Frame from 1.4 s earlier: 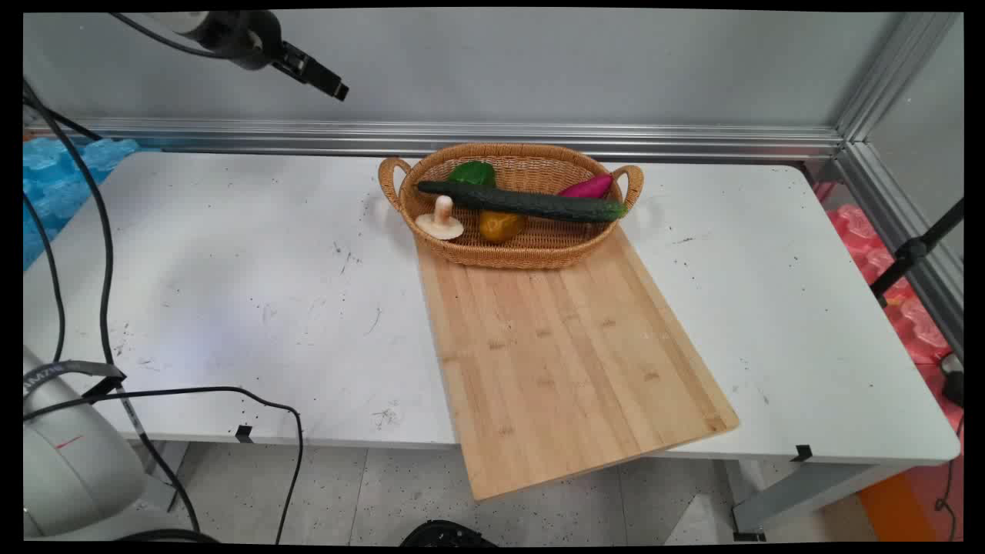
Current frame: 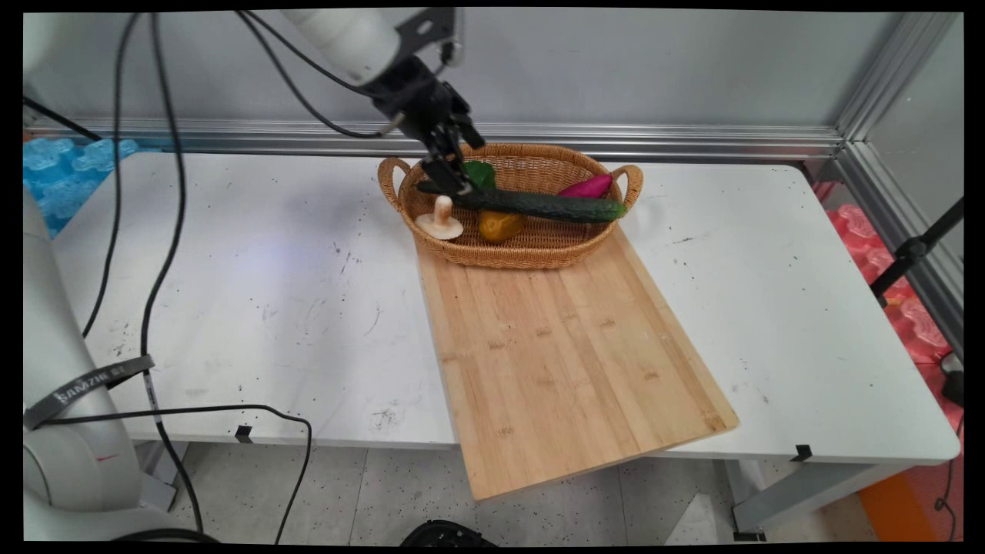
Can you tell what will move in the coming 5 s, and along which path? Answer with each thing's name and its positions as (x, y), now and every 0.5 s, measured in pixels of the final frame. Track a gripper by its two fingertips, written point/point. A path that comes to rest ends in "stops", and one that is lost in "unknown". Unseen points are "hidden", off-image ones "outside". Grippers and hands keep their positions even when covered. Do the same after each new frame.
long dark green cucumber: (523, 203) (523, 203) (523, 203) (521, 197) (520, 180) (523, 151) (527, 162) (532, 183) (537, 222) (542, 293) (547, 346)
black robot gripper: (465, 191)/(480, 145) (488, 206)/(503, 165) (511, 222)/(525, 184) (517, 219)/(528, 189) (516, 200)/(526, 172) (519, 173)/(530, 147) (526, 186)/(536, 158) (533, 209)/(541, 177) (539, 251)/(546, 217) (541, 324)/(548, 289) (544, 379)/(552, 343)

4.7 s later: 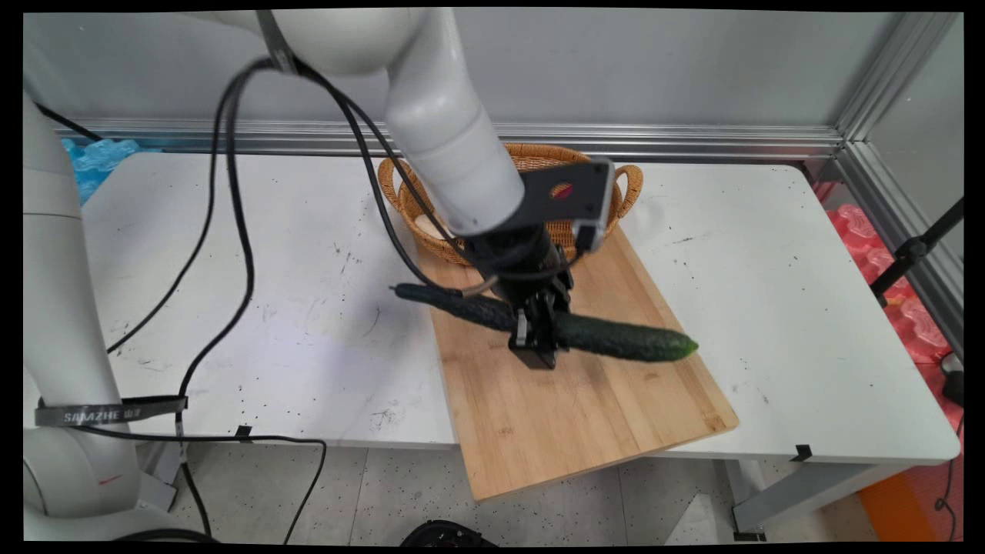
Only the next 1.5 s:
long dark green cucumber: (545, 326) (550, 363) (552, 379) (555, 389)
black robot gripper: (542, 359)/(549, 323) (547, 395)/(554, 360) (551, 409)/(557, 374) (558, 417)/(565, 374)

